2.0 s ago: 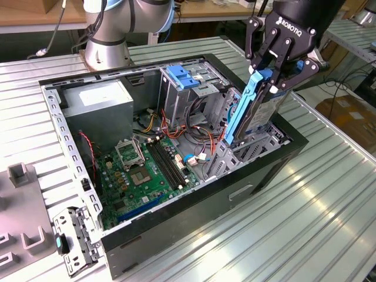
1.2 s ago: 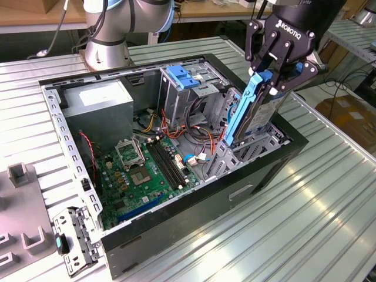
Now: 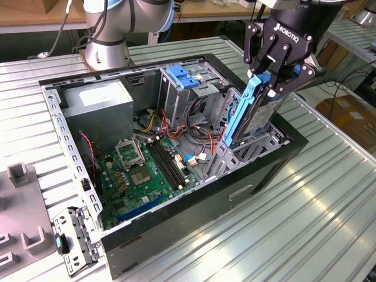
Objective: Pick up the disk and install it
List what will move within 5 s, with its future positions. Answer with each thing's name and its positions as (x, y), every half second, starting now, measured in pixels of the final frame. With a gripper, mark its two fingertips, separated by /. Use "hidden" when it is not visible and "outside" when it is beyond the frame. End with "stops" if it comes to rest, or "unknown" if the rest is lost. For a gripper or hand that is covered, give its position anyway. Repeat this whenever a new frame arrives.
hard disk in blue caddy: (260, 106) (259, 109) (258, 111) (257, 113) (256, 115) (254, 118) (253, 120) (251, 124) (249, 127) (248, 130) (246, 132)
gripper: (252, 92)/(262, 102) (251, 93)/(262, 103) (250, 95)/(260, 106) (248, 98)/(258, 108) (247, 101)/(257, 111) (246, 103)/(256, 113) (244, 106)/(254, 116) (242, 109)/(252, 119) (241, 113)/(250, 123) (239, 116)/(248, 126) (238, 119)/(247, 128)

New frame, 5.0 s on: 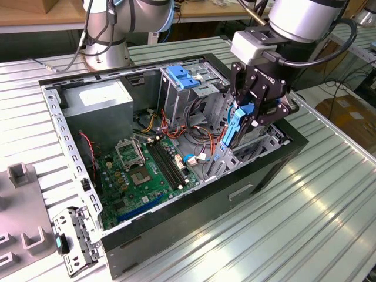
hard disk in blue caddy: (246, 132) (245, 134) (245, 134) (245, 134) (245, 135) (243, 138) (239, 146) (234, 156) stops
gripper: (238, 119)/(247, 128) (237, 120)/(246, 130) (237, 120)/(246, 130) (237, 120)/(246, 130) (237, 121)/(245, 131) (235, 126)/(244, 135) (235, 127)/(243, 137) (234, 126)/(244, 138) (234, 127)/(243, 137) (239, 132)/(239, 132) (238, 132)/(239, 133)

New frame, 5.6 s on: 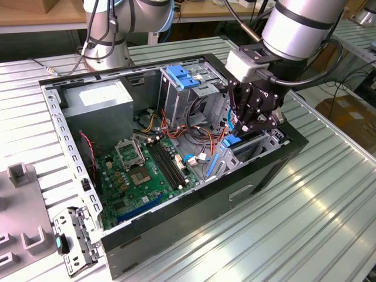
gripper: (238, 133)/(239, 133) (238, 133)/(239, 133) (243, 130)/(244, 130) (248, 128)/(248, 129) (250, 126)/(251, 126) (255, 124)/(255, 124) (259, 122)/(260, 122) (262, 121)/(262, 121) (264, 119)/(264, 119) (266, 117)/(266, 118) (268, 116)/(268, 116)

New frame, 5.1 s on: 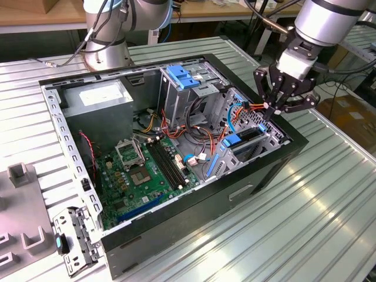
gripper: (268, 116)/(268, 116) (269, 114)/(269, 114) (267, 110)/(267, 110) (264, 105)/(265, 105) (264, 103)/(265, 103) (266, 102)/(267, 102) stops

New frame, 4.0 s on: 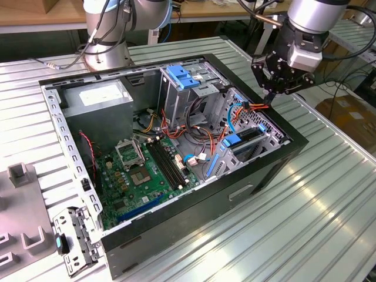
gripper: (267, 100)/(268, 101) (268, 100)/(268, 100) (269, 100)/(269, 100) (269, 101)/(271, 101) (268, 102)/(274, 102) (267, 103)/(277, 104) (264, 102)/(274, 103) stops

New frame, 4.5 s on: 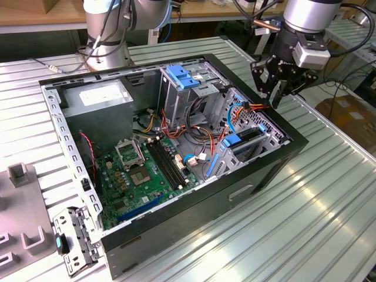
gripper: (265, 103)/(274, 104) (266, 104)/(272, 104) (268, 103)/(271, 103) (266, 104)/(269, 104) (266, 105)/(269, 105) stops

